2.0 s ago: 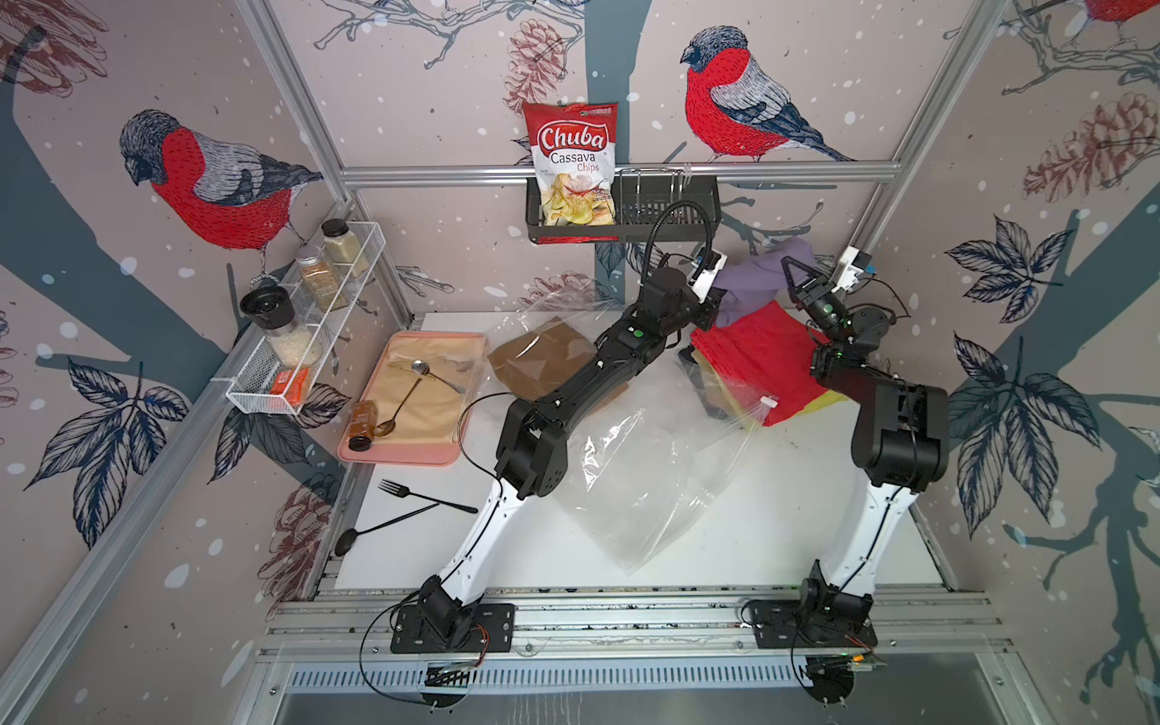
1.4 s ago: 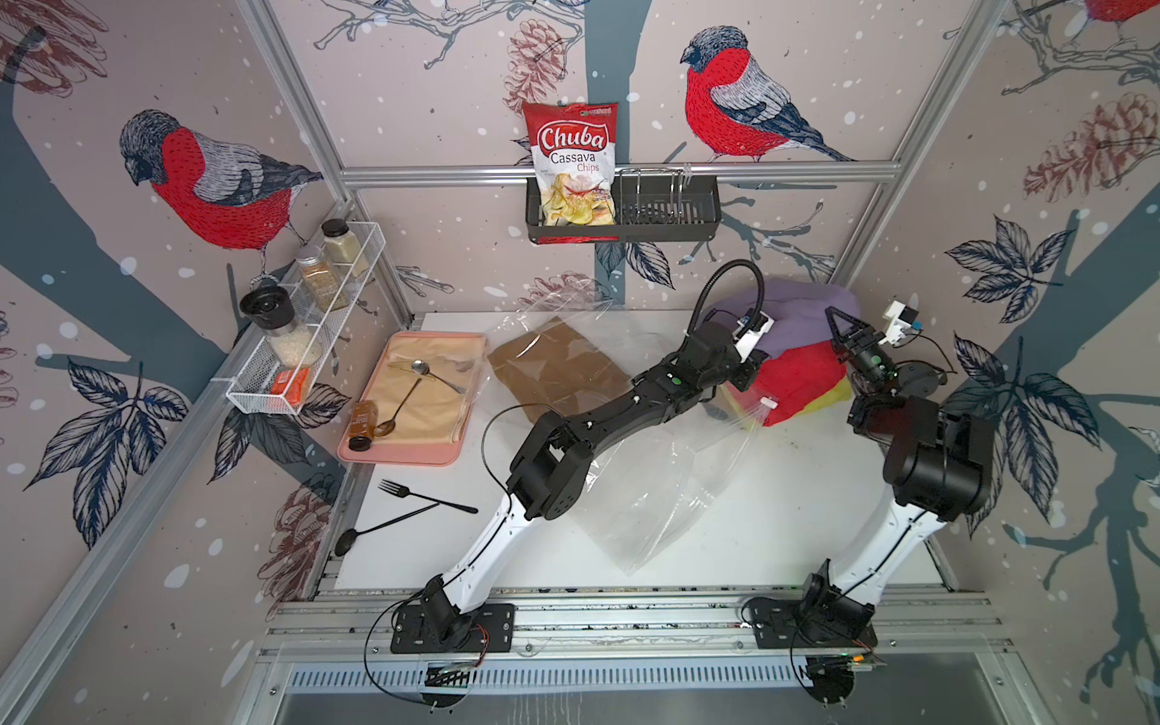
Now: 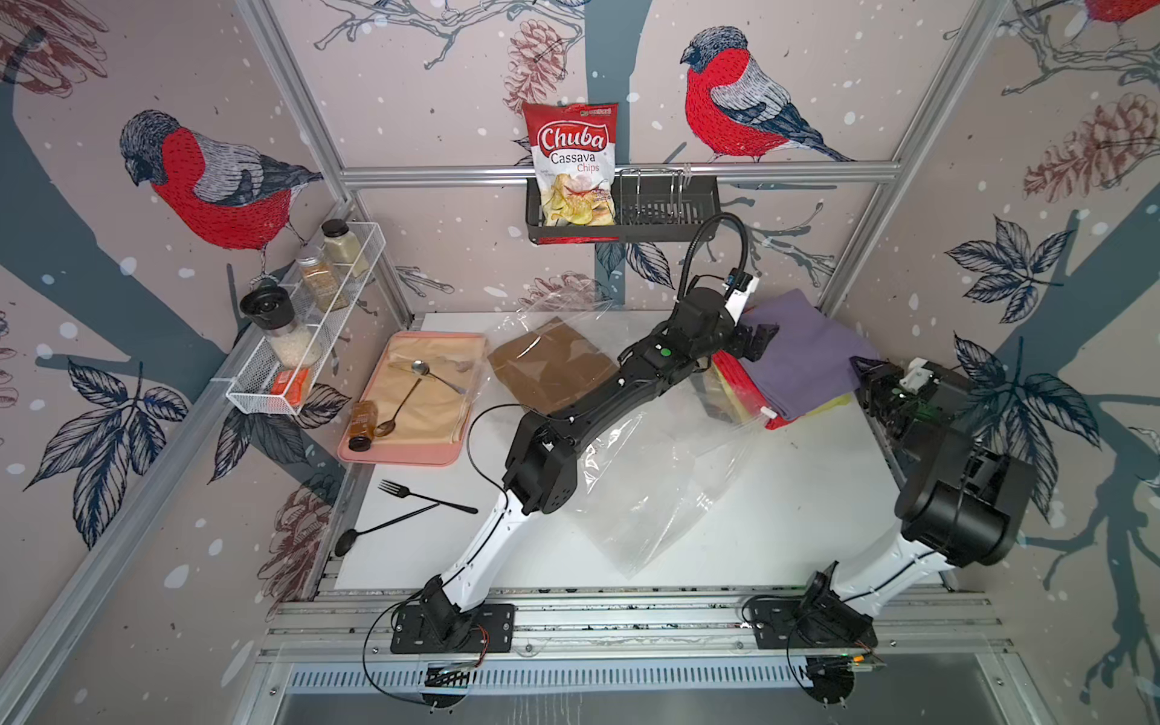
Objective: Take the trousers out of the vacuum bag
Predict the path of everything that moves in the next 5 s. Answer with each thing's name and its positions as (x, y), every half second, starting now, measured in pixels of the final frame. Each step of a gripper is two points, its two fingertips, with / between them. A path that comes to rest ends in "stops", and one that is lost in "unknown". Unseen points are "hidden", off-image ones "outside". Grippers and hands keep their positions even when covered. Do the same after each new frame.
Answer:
robot's left gripper: (738, 306)/(777, 327) (719, 311)/(742, 322) (724, 328)/(736, 334) (722, 330)/(739, 338) (733, 332)/(733, 332) (721, 309)/(722, 310) (697, 308)/(724, 317) (666, 317)/(702, 330) (660, 424)/(701, 455) (666, 441)/(702, 466) (686, 435)/(687, 435)
robot's right gripper: (853, 358)/(853, 373) (851, 358)/(858, 383) (851, 373)/(863, 404) (851, 381)/(866, 412) (852, 381)/(867, 412) (849, 382)/(864, 413) (853, 392)/(868, 426) (797, 414)/(820, 446) (761, 440)/(784, 462) (744, 456)/(763, 476) (699, 476)/(709, 486)

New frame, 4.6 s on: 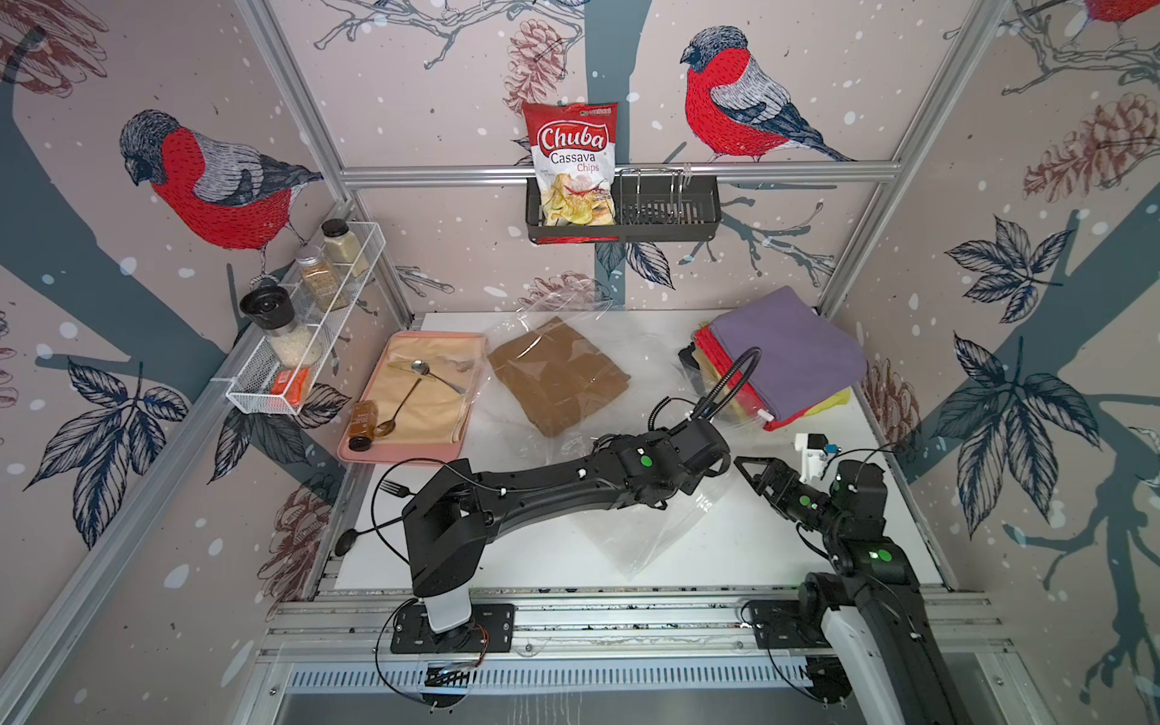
mustard-brown folded trousers: (558, 375) (558, 375) (558, 375) (558, 375) (558, 375) (558, 375) (558, 375) (567, 386) (590, 409) (625, 444) (660, 467)
robot's left gripper: (673, 441)/(695, 456) (686, 431)/(687, 431) (681, 425)/(682, 425) (671, 420)/(672, 420) (668, 417)/(669, 417) (670, 421)/(671, 422) (675, 427)/(676, 428) (665, 426)/(666, 427) (660, 426)/(661, 426) (651, 430)/(652, 430) (654, 449)/(655, 450)
robot's right gripper: (736, 460)/(753, 477) (690, 476)/(700, 484) (647, 455)/(658, 463) (618, 430)/(626, 443) (600, 407)/(608, 423) (591, 398)/(600, 417) (585, 393)/(590, 405) (600, 404)/(601, 406) (629, 427)/(630, 429) (658, 452)/(659, 453) (695, 486)/(696, 487)

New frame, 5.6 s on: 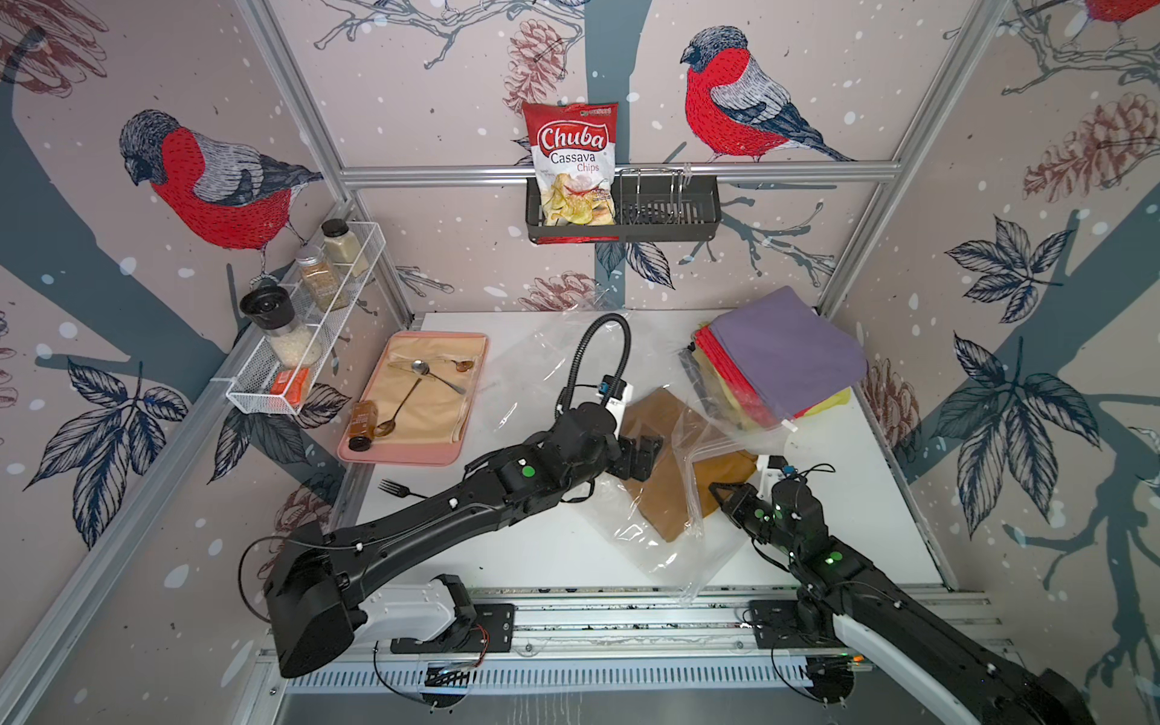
mustard-brown folded trousers: (667, 462) (667, 462) (667, 462) (667, 462) (668, 461) (670, 459) (671, 460) (666, 481) (661, 498) (663, 506) (677, 505)
clear plastic vacuum bag: (627, 435) (627, 435) (627, 435) (627, 435) (625, 434) (622, 432) (609, 428) (599, 416) (585, 403) (564, 391) (542, 387)
robot's left gripper: (615, 425)/(659, 441) (512, 461)/(551, 448) (513, 492)/(542, 470) (521, 484)/(544, 462) (534, 468)/(545, 455) (551, 440)/(551, 439) (536, 408)/(537, 407) (529, 384)/(529, 384) (521, 363)/(521, 363) (502, 354)/(502, 353) (475, 351)/(475, 350)
robot's right gripper: (711, 486)/(713, 487) (710, 484)/(711, 486) (709, 481)/(710, 482) (710, 483)/(711, 485) (710, 485)/(711, 486) (711, 482)/(713, 483) (712, 483)/(714, 484) (711, 492)/(712, 493) (707, 511)/(708, 512) (708, 518)/(709, 519) (727, 514)/(728, 515)

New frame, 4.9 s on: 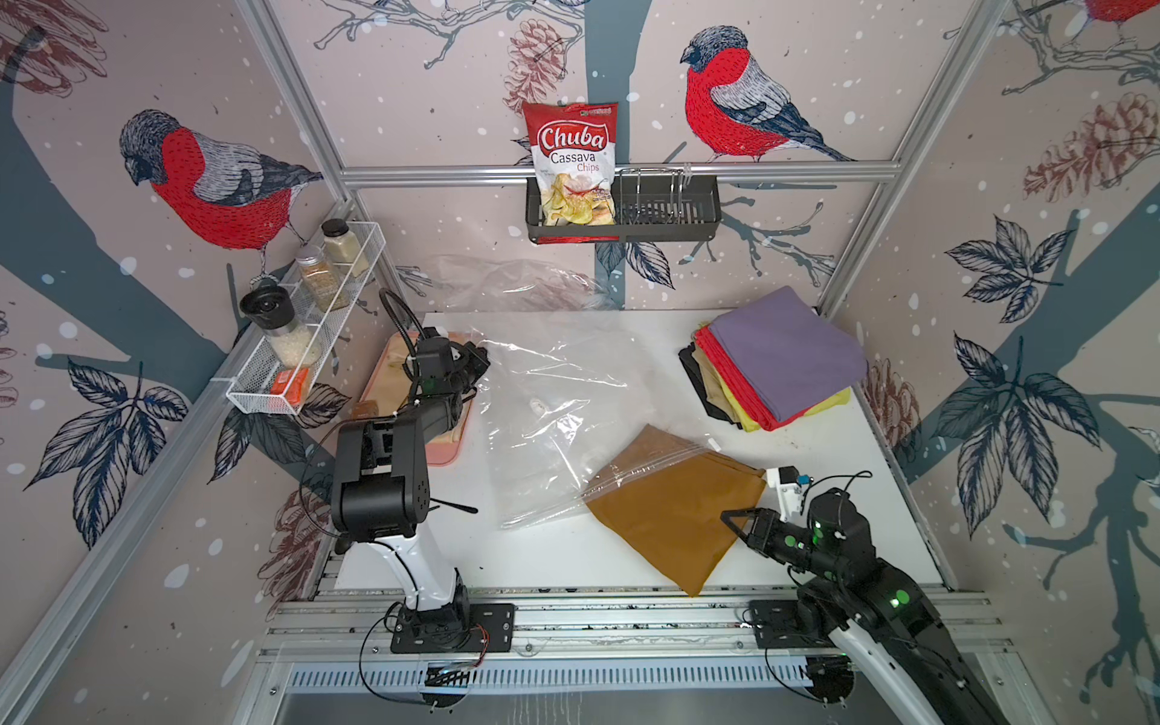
mustard-brown folded trousers: (674, 506) (692, 505) (703, 505) (703, 502) (701, 499) (702, 498) (704, 498) (706, 498) (709, 499) (727, 484) (766, 451)
robot's left gripper: (483, 350)/(483, 350) (448, 347)/(448, 346) (431, 348)/(456, 321) (430, 376)/(463, 349) (498, 400)/(535, 385) (587, 488)/(623, 482) (603, 520)/(633, 501) (636, 514)/(659, 494) (654, 508)/(662, 499) (673, 488)/(675, 486) (711, 459)/(713, 457)
robot's right gripper: (723, 515)/(724, 516) (739, 513)/(740, 514) (751, 509)/(753, 510) (749, 505)/(751, 507) (748, 501)/(750, 502) (747, 499)/(749, 501) (748, 500)/(750, 502) (748, 502)/(749, 503) (749, 503)/(750, 504) (763, 491)/(765, 493) (804, 456)/(806, 457)

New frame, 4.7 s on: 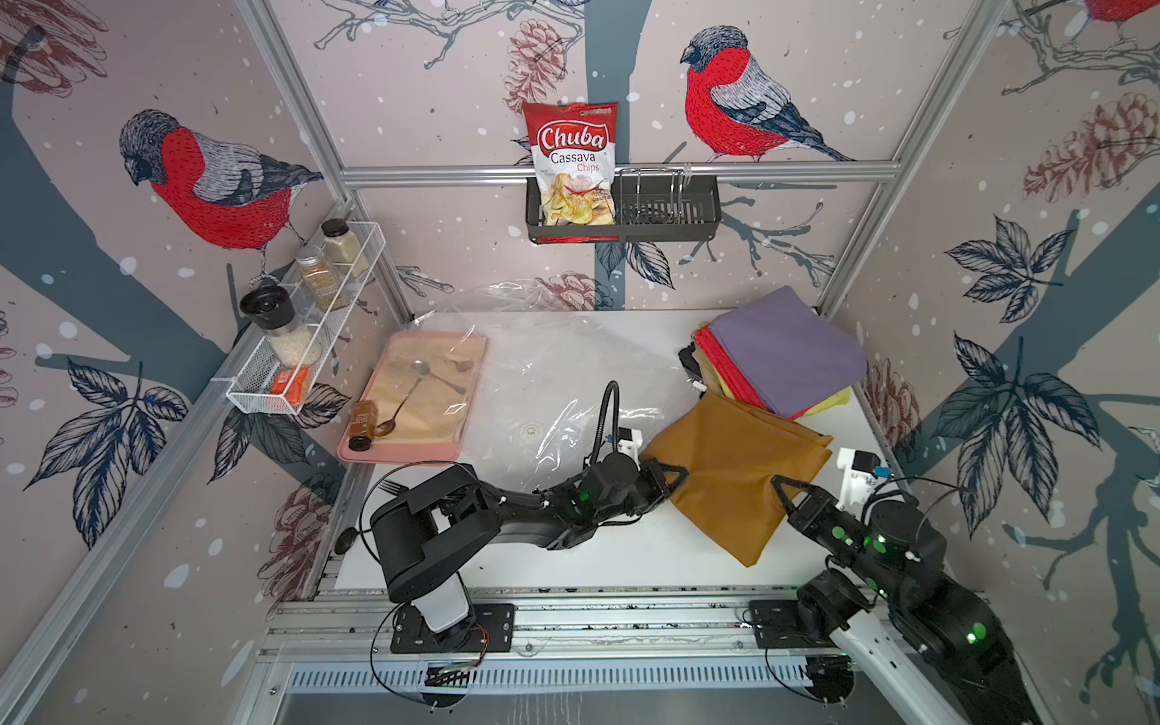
mustard-brown folded trousers: (738, 473) (785, 437) (796, 368) (802, 328) (807, 318) (795, 326) (792, 333) stops
robot's left gripper: (684, 476)/(686, 474) (727, 443)/(729, 441) (749, 361)/(751, 360) (744, 321)/(747, 319) (749, 316)/(751, 315) (736, 315)/(738, 314) (704, 304)/(724, 292) (672, 292)/(696, 285) (593, 322)/(632, 326) (444, 413)/(488, 401) (432, 428)/(475, 418)
robot's right gripper: (774, 479)/(775, 480) (817, 439)/(819, 440) (823, 385)/(825, 386) (843, 343)/(846, 344) (848, 346)/(849, 348) (830, 349)/(831, 350) (831, 355)/(832, 357) (864, 347)/(886, 381) (797, 348)/(841, 364) (796, 402)/(841, 420) (789, 403)/(835, 418)

